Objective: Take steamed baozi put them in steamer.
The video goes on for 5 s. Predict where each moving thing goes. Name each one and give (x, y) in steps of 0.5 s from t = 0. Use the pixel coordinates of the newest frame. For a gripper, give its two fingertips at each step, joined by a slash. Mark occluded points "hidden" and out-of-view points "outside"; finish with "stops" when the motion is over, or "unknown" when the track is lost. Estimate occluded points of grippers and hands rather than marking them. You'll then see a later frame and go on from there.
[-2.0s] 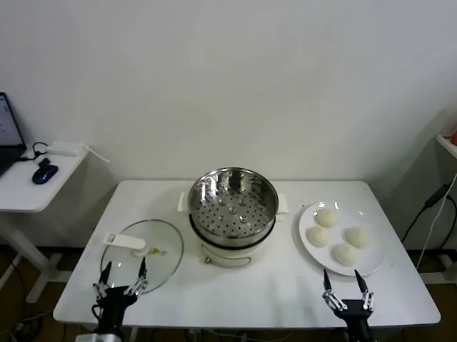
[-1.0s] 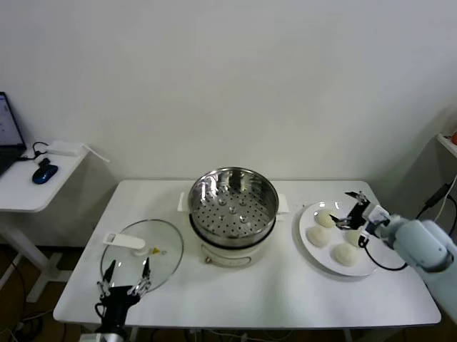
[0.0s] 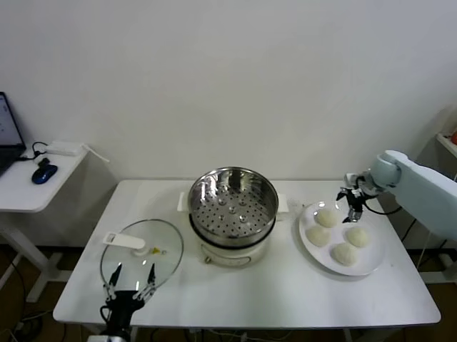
white baozi: (327, 217) (327, 217) (326, 215) (325, 212) (320, 201) (294, 166) (245, 166) (232, 180) (231, 185) stops
robot's left gripper: (122, 261)/(153, 260) (124, 264)/(155, 264) (124, 265)/(155, 265) (124, 266)/(155, 266) (121, 267)/(152, 268) (121, 268)/(153, 268) (120, 267)/(152, 267) (122, 268)/(154, 267) stops
robot's right gripper: (339, 198)/(344, 220) (332, 202)/(338, 223) (327, 204)/(332, 225) (326, 207)/(330, 223) (325, 186)/(331, 201) (281, 150)/(292, 165) (230, 160)/(247, 170) (223, 177)/(241, 185) (223, 179)/(240, 187) (223, 175)/(243, 185) (227, 171)/(251, 183)

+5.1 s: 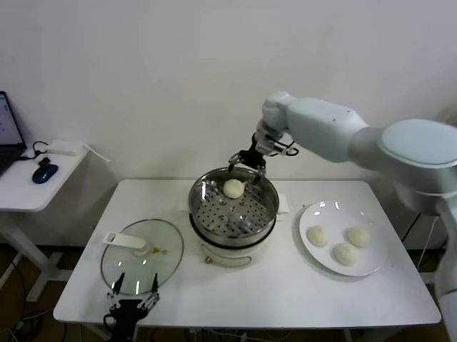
white baozi: (318, 236) (318, 236) (318, 236) (318, 236) (318, 236) (316, 232) (308, 210) (301, 188) (243, 171) (221, 190) (219, 197)
robot's right gripper: (233, 171)/(257, 183) (270, 174)/(290, 195) (308, 193)/(318, 216) (321, 211)/(327, 234) (321, 219)/(326, 241) (320, 224)/(323, 241) (320, 215)/(324, 231) (301, 175)/(304, 192) (243, 161)/(245, 178) (223, 180)/(225, 196) (219, 195)/(222, 211)

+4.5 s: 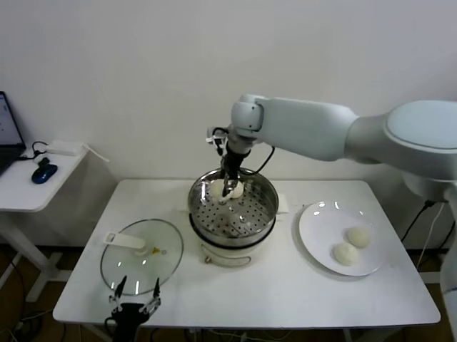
white baozi: (221, 190) (219, 197) (218, 203) (216, 207) stops
white baozi: (346, 254) (346, 254) (346, 254) (346, 254) (346, 254) (346, 254) (346, 254) (343, 250) (312, 202) (260, 199) (244, 220)
robot's right gripper: (223, 180)/(225, 196) (219, 195)/(222, 211) (227, 178)/(231, 201) (296, 185)/(305, 208) (333, 216)/(343, 240) (344, 233)/(354, 257) (346, 241)/(354, 264) (346, 240)/(351, 256) (310, 192)/(320, 208) (254, 189)/(272, 201) (235, 213)/(255, 218)

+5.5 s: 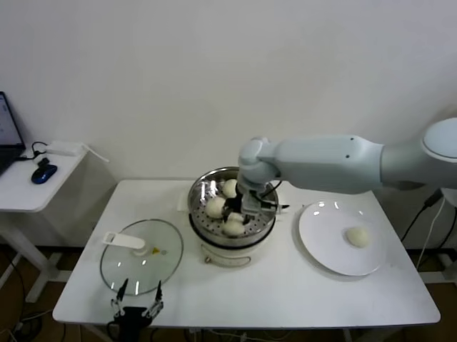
white baozi: (358, 237) (358, 237) (358, 237) (358, 237) (358, 237) (358, 236) (358, 232) (347, 210) (306, 172) (270, 176) (259, 189)
robot's right gripper: (225, 218)/(244, 221) (229, 208)/(256, 216) (300, 180)/(324, 198) (350, 199)/(365, 222) (365, 215)/(377, 238) (362, 221)/(371, 243) (361, 225)/(367, 242) (354, 203)/(358, 219) (314, 162)/(317, 179) (272, 163)/(274, 180) (261, 185)/(262, 201)

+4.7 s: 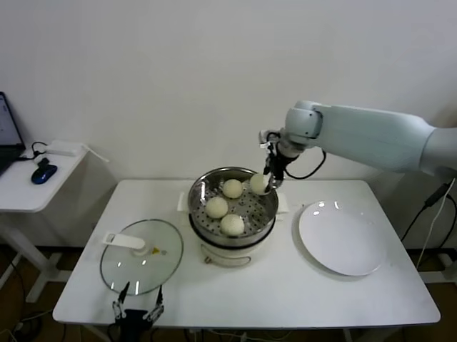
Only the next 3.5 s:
white baozi: (261, 184) (258, 192) (255, 200) stops
robot's right gripper: (267, 173)/(269, 190) (260, 191)/(261, 207) (260, 186)/(262, 208) (268, 158)/(265, 181) (284, 146)/(269, 167) (295, 144)/(271, 163) (323, 213)/(295, 221) (337, 257)/(306, 259)

